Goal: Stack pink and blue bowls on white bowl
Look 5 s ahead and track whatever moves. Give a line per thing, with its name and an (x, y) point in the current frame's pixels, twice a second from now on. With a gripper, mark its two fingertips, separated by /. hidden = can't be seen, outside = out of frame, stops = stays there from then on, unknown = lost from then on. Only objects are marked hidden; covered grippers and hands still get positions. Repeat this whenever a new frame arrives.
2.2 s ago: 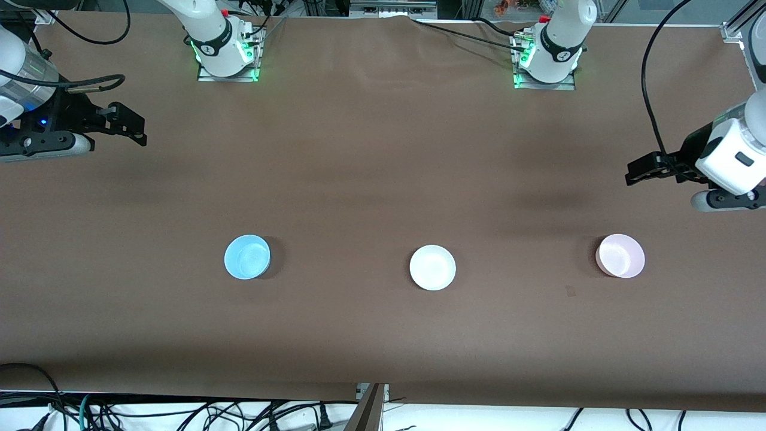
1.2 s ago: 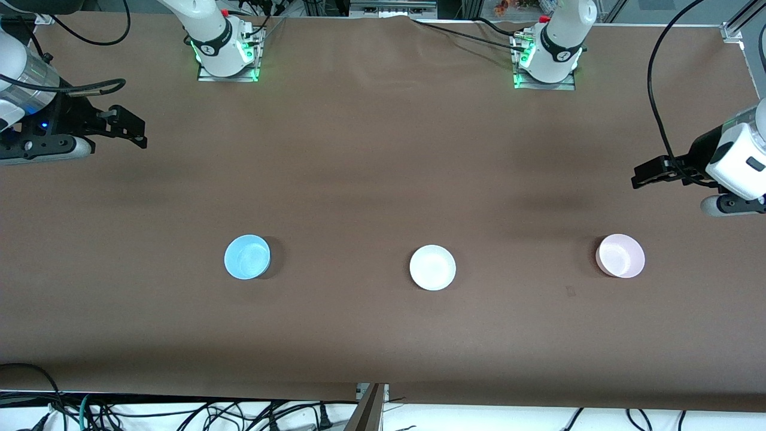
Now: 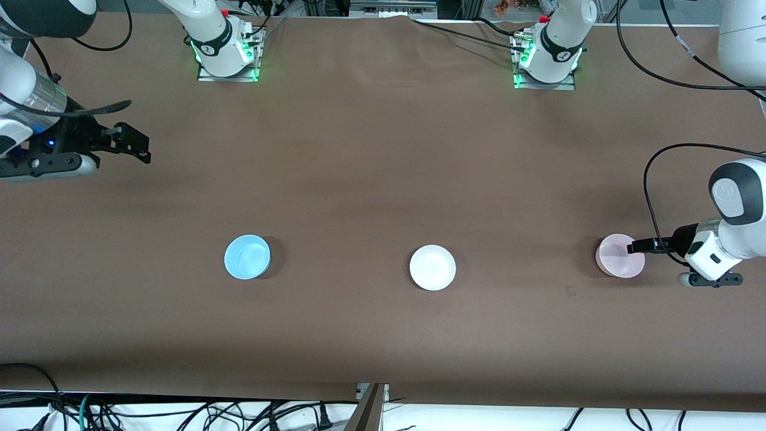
pink bowl: (620, 256) (620, 256) (619, 256) (617, 257) (612, 259) (542, 266) (459, 269) (442, 265) (434, 264) stops
robot's left gripper: (630, 250)/(660, 249) (630, 251)/(659, 251) (625, 256)/(648, 257) (636, 257)/(642, 258) (633, 260)/(633, 260) (562, 264)/(563, 264) (474, 263)/(475, 263) (460, 260)/(461, 260) (453, 260)/(454, 260) stops
robot's right gripper: (100, 163)/(146, 159) (111, 171)/(156, 166) (116, 175)/(160, 171) (133, 174)/(177, 168) (138, 174)/(183, 167) (137, 174)/(182, 167) (135, 180)/(178, 174) (147, 196)/(189, 190) (157, 208)/(197, 203) (192, 241)/(227, 236) (208, 256)/(240, 252)

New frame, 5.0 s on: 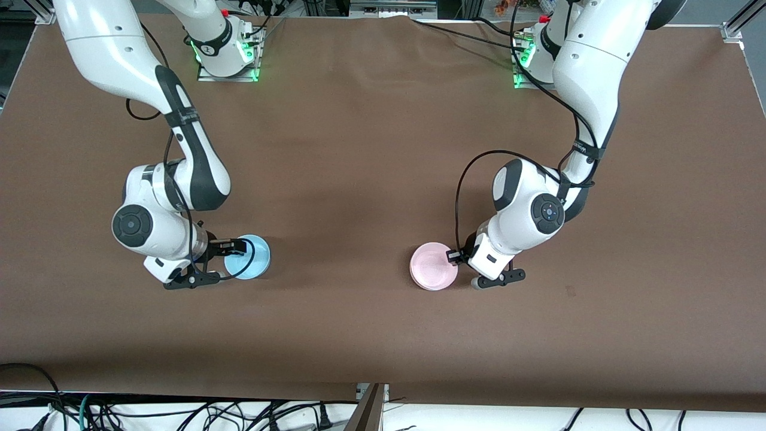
blue bowl: (247, 256) (247, 256) (250, 247) (289, 248) (328, 249) (391, 264) (423, 276) (442, 263) (437, 263) stops
robot's left gripper: (452, 262)/(453, 262) (454, 261)/(454, 261) (450, 263)/(459, 262) (479, 258)/(510, 249) (612, 217)/(656, 209) (658, 183)/(704, 177) (645, 177)/(691, 174) (637, 180)/(682, 178) (643, 184)/(688, 181) stops
robot's right gripper: (208, 256)/(240, 252) (219, 253)/(236, 251) (227, 251)/(231, 251) (232, 253)/(233, 253) (307, 241)/(308, 241) (383, 253)/(384, 253) (410, 261)/(410, 262) (428, 247)/(429, 248) (424, 247)/(424, 248) (422, 247)/(422, 247) (417, 246)/(418, 247)

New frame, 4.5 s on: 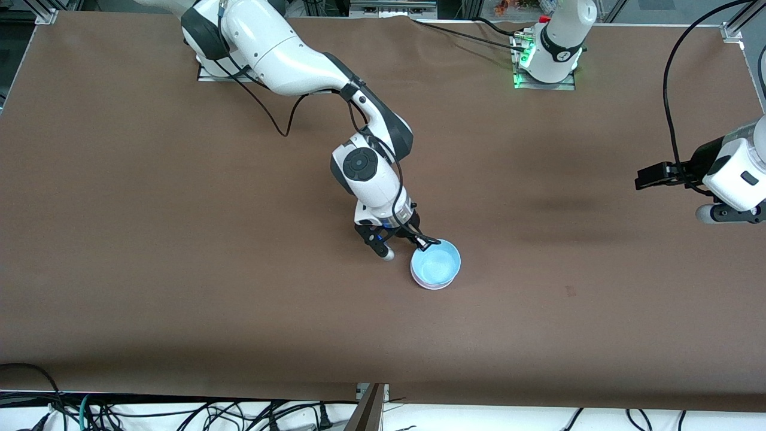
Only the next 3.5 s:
robot's right gripper: (422, 247)/(422, 247) (417, 246)/(418, 247) (410, 245)/(411, 245) (404, 247)/(405, 248) (390, 250)/(405, 261) (357, 245)/(387, 262) (229, 230)/(269, 238) (125, 181)/(171, 180)

